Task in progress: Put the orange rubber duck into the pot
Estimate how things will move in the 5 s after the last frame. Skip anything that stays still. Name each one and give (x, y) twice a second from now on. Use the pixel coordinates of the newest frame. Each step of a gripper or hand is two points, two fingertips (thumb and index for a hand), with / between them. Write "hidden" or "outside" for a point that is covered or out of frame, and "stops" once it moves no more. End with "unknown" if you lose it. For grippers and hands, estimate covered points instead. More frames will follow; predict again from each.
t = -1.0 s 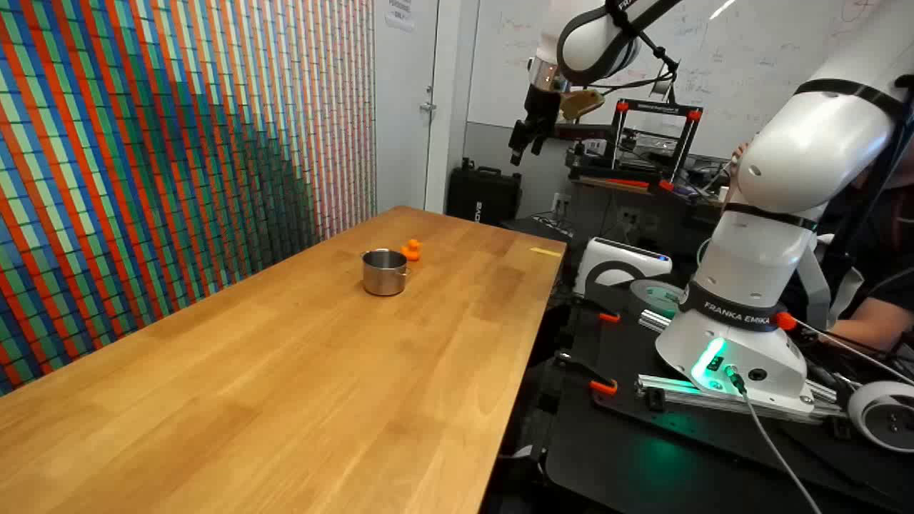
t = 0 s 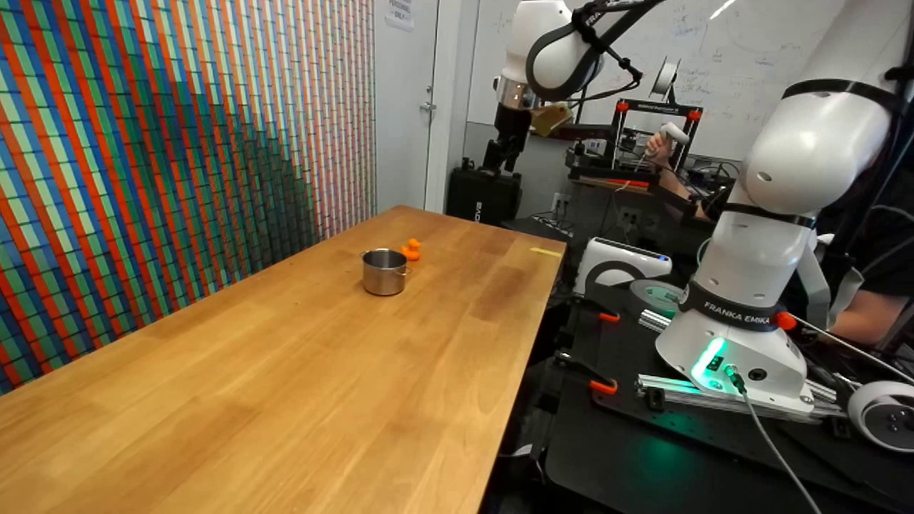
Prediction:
orange rubber duck: (411, 250) (411, 250) (411, 250) (407, 251) (401, 247) (395, 242) (390, 237) (385, 244) hidden hidden hidden
human hand: (664, 136)/(653, 140) (620, 143)/(609, 148) (603, 149)/(591, 156) (608, 144)/(597, 151) (615, 137)/(603, 144) (622, 130)/(609, 137) (628, 123)/(615, 130) (627, 129)/(611, 139) (639, 130)/(622, 139) (651, 131)/(633, 139) (664, 131)/(644, 138)
gripper: (508, 170)/(492, 183) (459, 208)/(444, 223) (421, 240)/(405, 254) (408, 256)/(399, 264) (404, 250)/(397, 255) (390, 249)/(383, 252) (393, 246)/(385, 249) (387, 252)/(380, 254) (385, 244)/(369, 249) (385, 219)/(371, 225) (390, 195)/(377, 201)

